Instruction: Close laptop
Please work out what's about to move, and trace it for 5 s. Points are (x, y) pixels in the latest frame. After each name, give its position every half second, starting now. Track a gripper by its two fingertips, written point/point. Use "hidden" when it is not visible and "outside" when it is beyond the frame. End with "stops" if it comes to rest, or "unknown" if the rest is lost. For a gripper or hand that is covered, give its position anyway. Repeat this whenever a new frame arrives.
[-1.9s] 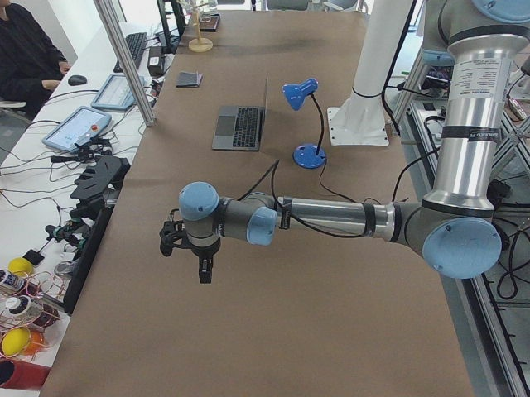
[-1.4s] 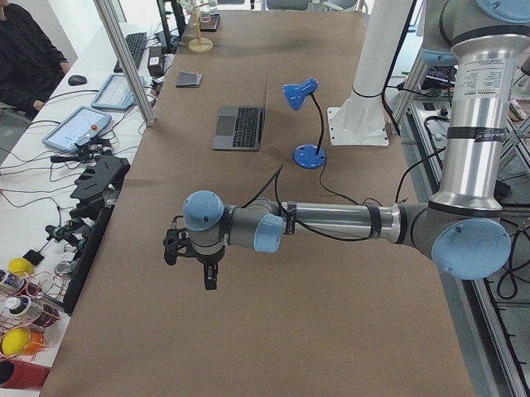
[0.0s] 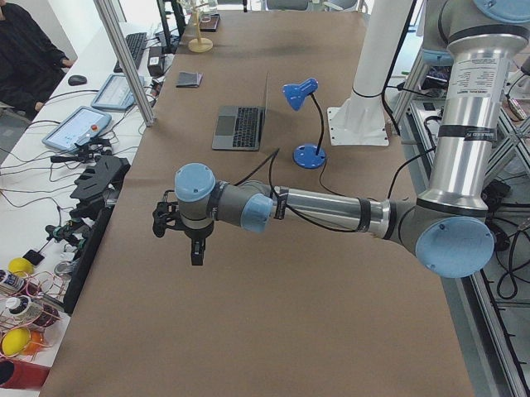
robot's left gripper: (200, 260)/(203, 232) (204, 221)/(205, 197) (233, 183)/(232, 162) (256, 168)/(253, 149) (265, 150)/(264, 146) (274, 140)/(274, 140) (279, 130)/(279, 130) (279, 126)/(279, 126) (277, 121)/(277, 121) (266, 116)/(266, 116) (243, 117)/(243, 117)
robot's right gripper: (246, 13)/(245, 7) (240, 19)/(241, 14) (251, 31)/(252, 27) (267, 44)/(268, 40) (274, 53)/(274, 50) (280, 58)/(280, 58) (283, 65)/(283, 65) (284, 75)/(284, 75) (277, 87)/(277, 87) (265, 85)/(265, 85) (249, 88)/(249, 88)

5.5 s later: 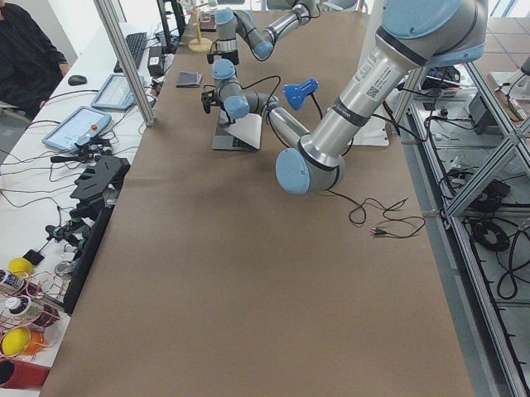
robot's left gripper: (231, 124)/(231, 124) (222, 135)/(222, 135) (218, 142)/(218, 142) (220, 145)/(220, 145) (221, 145)/(221, 145) (216, 129)/(216, 129) (213, 136)/(211, 124) (201, 183)/(202, 163) (200, 247)/(205, 223) (213, 285)/(216, 256) (221, 298)/(222, 268)
robot's right gripper: (234, 96)/(234, 96) (229, 106)/(229, 106) (229, 109)/(229, 109) (224, 106)/(224, 106) (220, 100)/(220, 100) (214, 89)/(214, 89) (216, 60)/(218, 56) (223, 34)/(223, 28) (237, 15)/(235, 8) (250, 9)/(250, 2) (259, 8)/(258, 1)

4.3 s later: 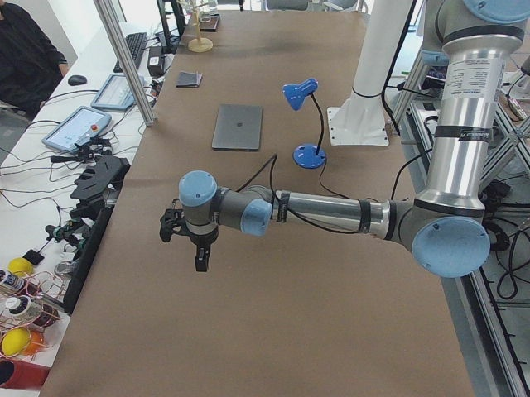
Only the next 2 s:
robot's left gripper: (207, 274)/(211, 246) (219, 295)/(221, 265) (221, 300)/(222, 270) stops
robot's right gripper: (245, 11)/(244, 3) (256, 7)/(255, 0) (261, 8)/(260, 2) stops

